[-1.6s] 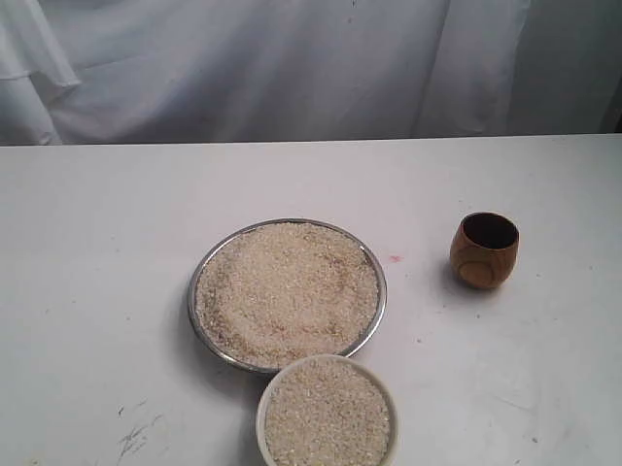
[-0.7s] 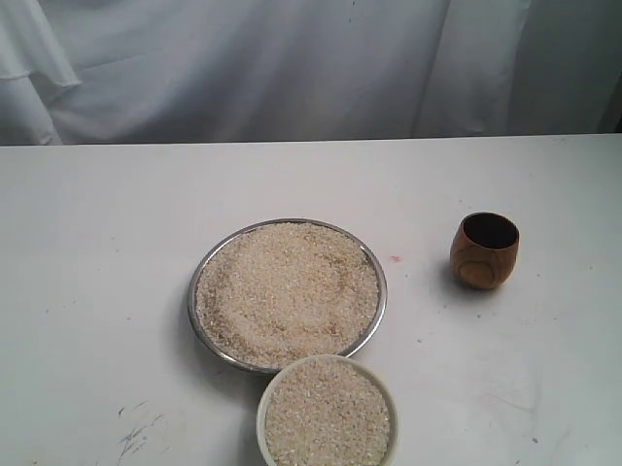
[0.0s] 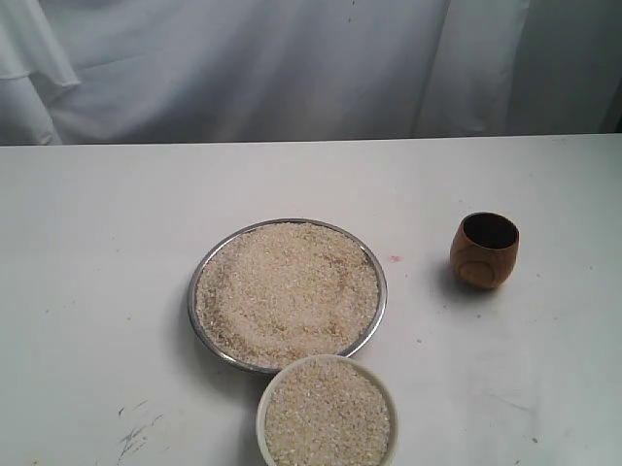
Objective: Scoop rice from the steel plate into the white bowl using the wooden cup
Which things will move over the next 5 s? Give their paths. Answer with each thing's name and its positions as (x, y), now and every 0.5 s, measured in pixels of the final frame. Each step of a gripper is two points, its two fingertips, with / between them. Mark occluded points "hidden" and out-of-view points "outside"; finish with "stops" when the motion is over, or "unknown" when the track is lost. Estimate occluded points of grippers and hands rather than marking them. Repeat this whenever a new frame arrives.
robot's right gripper: outside outside (542, 250)/(542, 250) (526, 270)/(526, 270) (526, 290)/(526, 290) (524, 283)/(524, 283) (499, 287)/(499, 287) (470, 301)/(529, 283) (464, 282)/(535, 264) (452, 284)/(518, 263) (435, 272)/(495, 246)

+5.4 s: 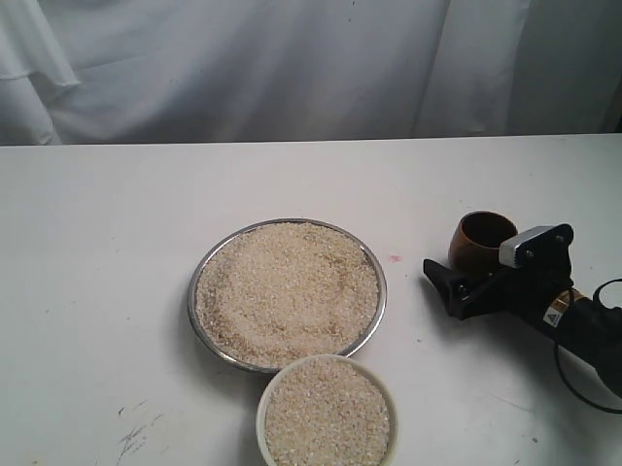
wooden cup: (483, 249) (479, 245) (476, 242) (475, 241) (475, 241) (473, 236) (450, 190) (407, 184) (388, 197) (373, 207) (345, 207)
robot's right gripper: (428, 269)/(485, 241) (426, 260)/(483, 235) (423, 255)/(478, 231) (424, 254)/(478, 231) (425, 254)/(479, 231) (432, 244)/(473, 232) (408, 204)/(448, 186) (369, 210)/(417, 183) (331, 249)/(373, 207) (363, 231)/(404, 183) (348, 237)/(371, 177)

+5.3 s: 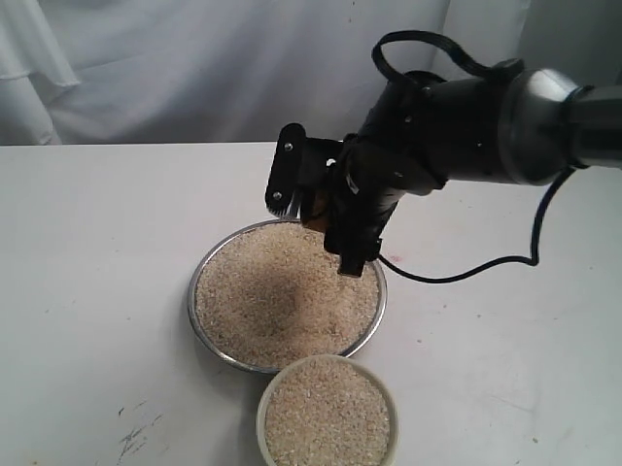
wooden cup: (328, 208) (329, 220) (330, 229) hidden hidden hidden hidden hidden (309, 272) stops
robot's right gripper: (346, 239)/(357, 176) (354, 248)/(340, 186) (364, 229)/(333, 177) (366, 208)/(326, 165) (357, 216)/(317, 177) (349, 224)/(309, 184) (348, 237)/(309, 196) (341, 252)/(303, 210) (333, 267)/(296, 224) (326, 277)/(289, 234) (326, 279)/(292, 234)

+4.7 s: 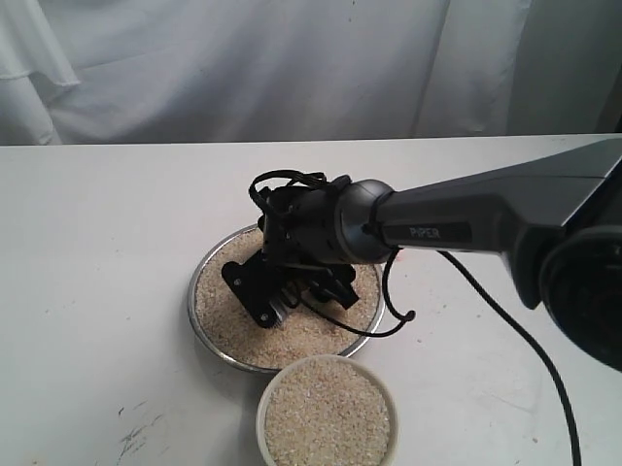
wooden cup: (307, 274) (303, 271) (299, 271) (299, 271) (299, 272) (292, 272) (284, 271) (280, 266) (289, 241) (292, 215) (296, 187)
robot's right gripper: (326, 276)/(290, 232) (323, 281)/(289, 236) (316, 292)/(281, 247) (316, 292)/(282, 246) (315, 296)/(283, 249) (316, 298)/(289, 247) (299, 302)/(279, 247) (297, 296)/(286, 241) (290, 278)/(288, 225) (287, 258)/(284, 206) (290, 232)/(285, 176)

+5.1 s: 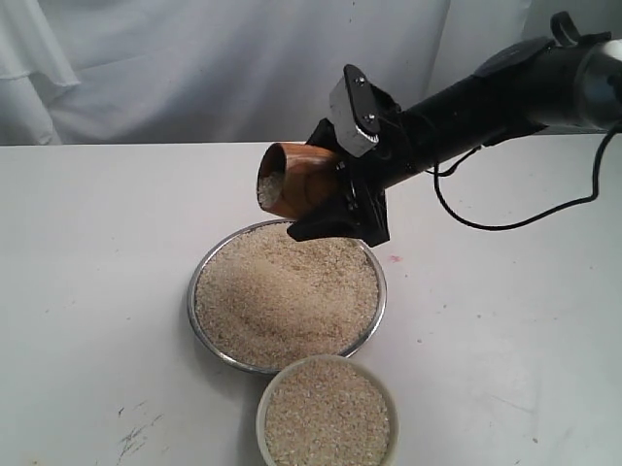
wooden cup: (297, 182) (336, 199) (359, 238) (372, 310) (375, 354) (377, 367) (370, 388) (378, 383) (379, 388) (376, 399) (377, 391)
robot's right gripper: (296, 231)/(292, 175) (331, 253)/(333, 190) (346, 290)/(347, 219) (358, 385)/(353, 304) (377, 415)/(366, 331) (384, 430)/(370, 344) (384, 451)/(367, 363) (392, 436)/(379, 351) (396, 432)/(380, 347) (402, 447)/(378, 358) (391, 422)/(369, 336)

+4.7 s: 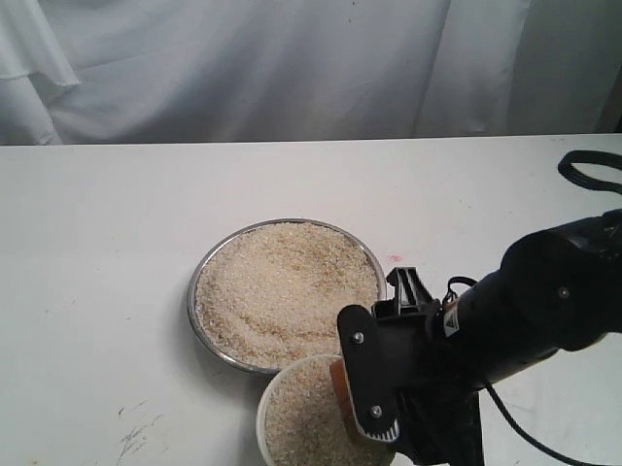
wooden cup: (374, 395) (380, 388) (385, 381) (391, 374) (378, 393) (373, 386) (367, 381) (374, 325) (394, 191) (395, 195) (393, 203)
robot's right gripper: (399, 441)/(376, 354) (401, 427)/(375, 341) (402, 420)/(374, 335) (412, 404)/(378, 321) (404, 412)/(364, 329) (391, 381)/(347, 302) (403, 392)/(350, 314) (384, 346)/(367, 254) (391, 232)/(422, 158) (380, 217)/(415, 150) (376, 258)/(412, 193)

